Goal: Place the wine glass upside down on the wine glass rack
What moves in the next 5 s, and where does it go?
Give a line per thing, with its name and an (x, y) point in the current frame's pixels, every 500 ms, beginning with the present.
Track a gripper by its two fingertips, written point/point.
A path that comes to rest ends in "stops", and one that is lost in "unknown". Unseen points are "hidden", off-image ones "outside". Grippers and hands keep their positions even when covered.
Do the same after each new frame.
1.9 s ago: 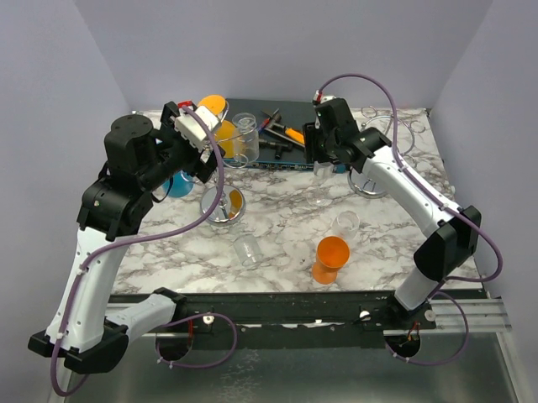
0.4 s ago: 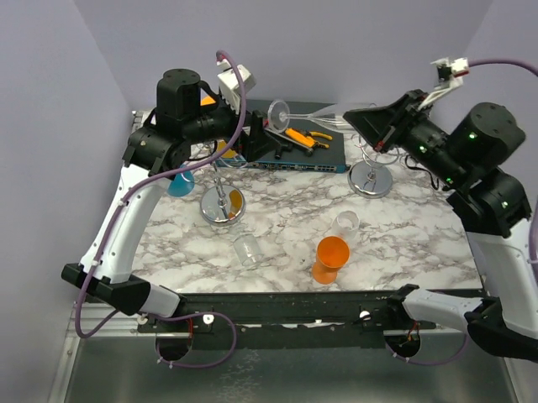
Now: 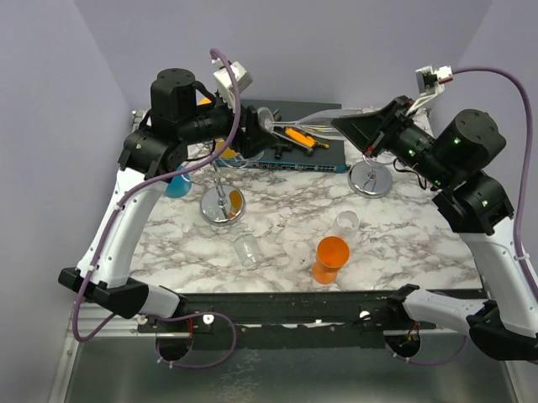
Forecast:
clear champagne flute: (313, 123) (306, 124) (276, 151) (266, 176) (260, 178) (254, 178) (244, 180) (225, 186) (214, 185) (208, 185) (203, 187)
robot's left gripper: (261, 120)/(278, 138) (259, 120)/(260, 120) (235, 111)/(236, 112) (236, 133)/(237, 135) (236, 136)/(237, 137) (235, 137)/(236, 139) (211, 129)/(225, 171) (181, 133)/(205, 175) (176, 135)/(202, 177) (180, 137)/(204, 178) (180, 139)/(204, 179)
robot's right gripper: (335, 119)/(336, 119) (330, 131)/(330, 131) (308, 178)/(321, 169) (293, 194)/(297, 175) (268, 217)/(268, 192) (257, 215)/(260, 199) (248, 214)/(254, 200) (228, 223)/(235, 209) (214, 212)/(222, 199) (207, 213)/(216, 199) (200, 215)/(209, 201)

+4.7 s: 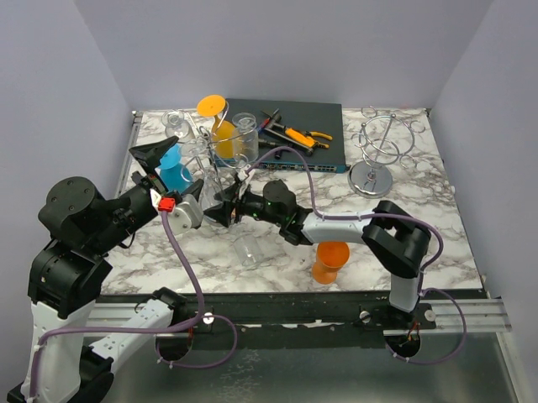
clear champagne flute: (207, 186) (201, 189) (198, 192) (206, 193) stops
ribbed clear goblet: (246, 248) (246, 248) (246, 248) (246, 248) (246, 248) (246, 248) (246, 248) (247, 247) (253, 244) (263, 236) (268, 210)
robot's left gripper: (180, 138)/(204, 179) (181, 139)/(204, 179) (182, 139)/(205, 180) (182, 139)/(205, 180) (183, 140)/(205, 180) (184, 143)/(208, 183) (187, 146)/(212, 185) (186, 147)/(212, 186) (187, 147)/(213, 186) (196, 152)/(219, 189) (201, 142)/(231, 173)
robot's right gripper: (204, 211)/(213, 198) (198, 218)/(206, 203) (198, 217)/(206, 201) (204, 219)/(212, 202) (202, 220)/(216, 197) (223, 221)/(239, 201) (236, 250)/(258, 234) (243, 258)/(264, 245) (255, 252)/(271, 237) (259, 248)/(274, 233) (264, 201)/(283, 184)

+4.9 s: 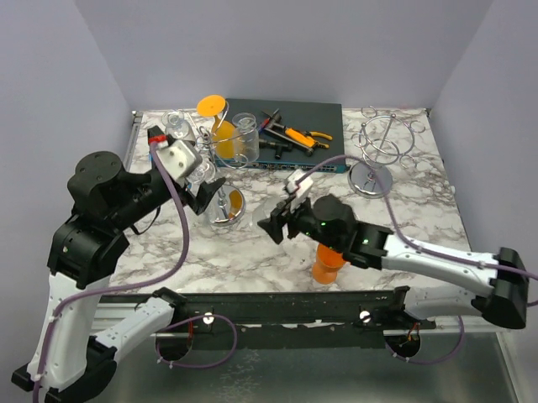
ribbed clear goblet: (266, 216) (273, 184) (279, 152) (270, 157) (257, 166) (246, 177) (241, 187) (242, 196) (242, 200) (248, 191) (260, 179)
robot's left gripper: (197, 144)/(226, 177) (231, 152)/(253, 175) (242, 149)/(262, 167) (250, 157)/(251, 158) (235, 147)/(236, 149) (228, 155)/(228, 157) (232, 163)/(232, 165) (234, 173)/(234, 175) (235, 177)/(235, 178) (236, 175)/(236, 179) (233, 153)/(235, 191)
robot's right gripper: (259, 220)/(277, 204) (279, 163)/(301, 143) (272, 161)/(292, 140) (262, 169)/(281, 149) (257, 197)/(278, 175) (245, 200)/(266, 174) (233, 221)/(250, 193) (244, 224)/(255, 194) (239, 224)/(244, 197) (238, 221)/(241, 199) (254, 202)/(262, 184)

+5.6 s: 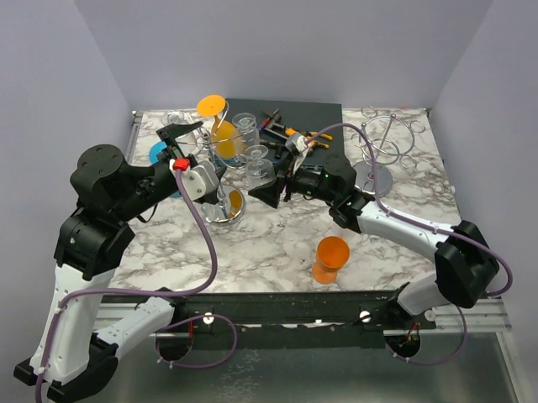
ribbed clear goblet: (259, 169) (251, 164) (243, 166) (237, 169) (234, 171) (235, 174) (236, 175) (242, 175) (246, 174) (244, 173) (242, 172)
robot's left gripper: (204, 124)/(227, 165) (198, 129)/(223, 169) (194, 129)/(221, 168) (194, 129)/(220, 167) (194, 129)/(220, 167) (194, 129)/(220, 167) (195, 129)/(220, 168) (195, 129)/(220, 168) (195, 130)/(220, 168) (194, 129)/(220, 167) (200, 119)/(226, 149)
robot's right gripper: (250, 190)/(259, 174) (242, 186)/(250, 170) (234, 184)/(242, 168) (229, 190)/(237, 173) (226, 192)/(233, 174) (228, 194)/(235, 175) (229, 197)/(235, 176) (234, 198)/(241, 177) (236, 195)/(244, 175) (235, 196)/(246, 171) (244, 195)/(256, 169)

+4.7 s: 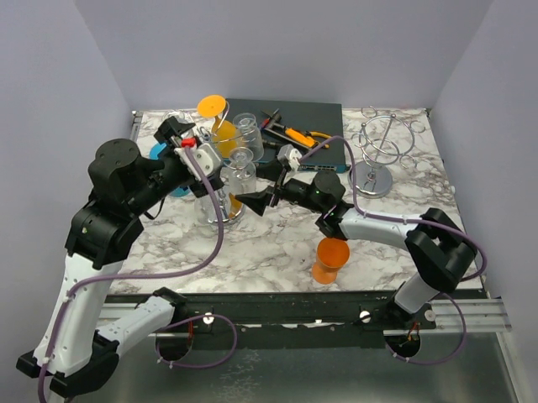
clear champagne flute: (204, 192) (203, 192) (203, 192) (203, 192) (203, 192) (203, 192) (203, 192) (203, 190) (201, 187) (199, 181) (197, 178)
ribbed clear goblet: (242, 172) (241, 171) (241, 171) (241, 171) (241, 171) (241, 171) (241, 171) (241, 171) (239, 170) (236, 165) (233, 162)
chrome wine glass rack: (217, 172) (217, 172) (217, 172) (217, 172) (217, 172) (217, 172) (217, 172) (217, 171) (216, 169) (215, 163) (215, 160)
blue plastic wine glass: (173, 170) (173, 170) (173, 170) (173, 170) (173, 170) (173, 170) (173, 170) (173, 168) (171, 164) (170, 156) (169, 150)
yellow plastic wine glass: (220, 128) (220, 128) (220, 128) (220, 128) (220, 128) (220, 128) (220, 128) (221, 127) (222, 125) (225, 120) (225, 117)
small clear stemmed glass: (177, 127) hidden hidden hidden hidden hidden hidden hidden hidden (183, 114) (184, 110)
robot's left gripper: (196, 125)/(223, 162) (196, 107)/(223, 131) (199, 121)/(222, 134) (198, 125)/(217, 137) (198, 132)/(219, 145) (197, 133)/(217, 147) (197, 132)/(216, 146) (197, 133)/(215, 148) (197, 132)/(215, 147) (197, 131)/(215, 145) (195, 129)/(212, 143)
robot's right gripper: (236, 196)/(247, 172) (250, 195)/(263, 169) (254, 174)/(269, 153) (260, 209)/(269, 201) (241, 222)/(248, 218) (234, 226)/(239, 224) (230, 225)/(234, 224) (225, 226)/(228, 225) (222, 225)/(225, 224) (224, 219)/(226, 218) (229, 209)/(232, 208)

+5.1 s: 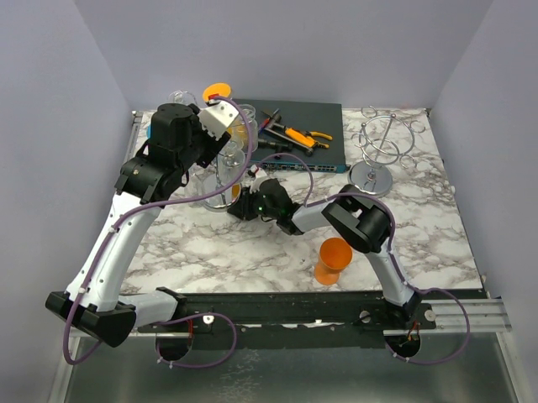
clear wine glass: hidden (344, 228) (344, 228) (344, 228) (344, 228) (343, 225) (346, 198) (364, 149) (358, 145) (348, 149) (337, 156)
robot's left gripper: (195, 129)/(212, 143) (180, 106)/(211, 129) (195, 110)/(228, 135) (235, 101)/(260, 122) (289, 115)/(309, 142) (299, 122)/(320, 151) (297, 124)/(321, 150) (308, 135)/(329, 160) (308, 129)/(324, 151) (317, 137)/(317, 138) (311, 127)/(312, 128)
robot's right gripper: (229, 209)/(232, 208) (237, 193)/(250, 188) (280, 172)/(299, 168) (319, 185)/(339, 183) (329, 212)/(347, 211) (332, 230)/(341, 229) (347, 191)/(348, 191) (372, 153)/(372, 153) (366, 155)/(367, 155) (356, 161)/(356, 161) (332, 189)/(352, 185)

